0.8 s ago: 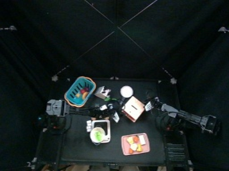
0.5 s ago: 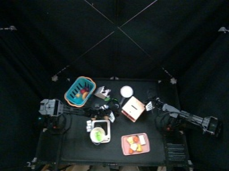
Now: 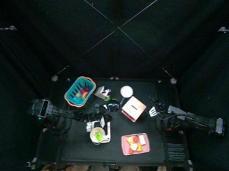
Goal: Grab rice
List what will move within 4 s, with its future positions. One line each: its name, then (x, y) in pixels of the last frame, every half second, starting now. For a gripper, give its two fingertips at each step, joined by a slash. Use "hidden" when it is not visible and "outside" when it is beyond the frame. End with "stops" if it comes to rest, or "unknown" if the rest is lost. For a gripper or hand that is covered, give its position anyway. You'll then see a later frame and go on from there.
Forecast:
robot's left gripper: (114, 117)/(115, 119) (111, 119)/(112, 121) (111, 119)/(111, 121) (109, 118)/(110, 120) stops
robot's right gripper: (146, 111)/(147, 110) (145, 121)/(146, 121) (145, 133)/(146, 132) (143, 143)/(144, 142) (140, 143)/(146, 140) (139, 142)/(146, 139) (138, 142)/(145, 138) (137, 143)/(144, 139) (137, 141)/(143, 139)

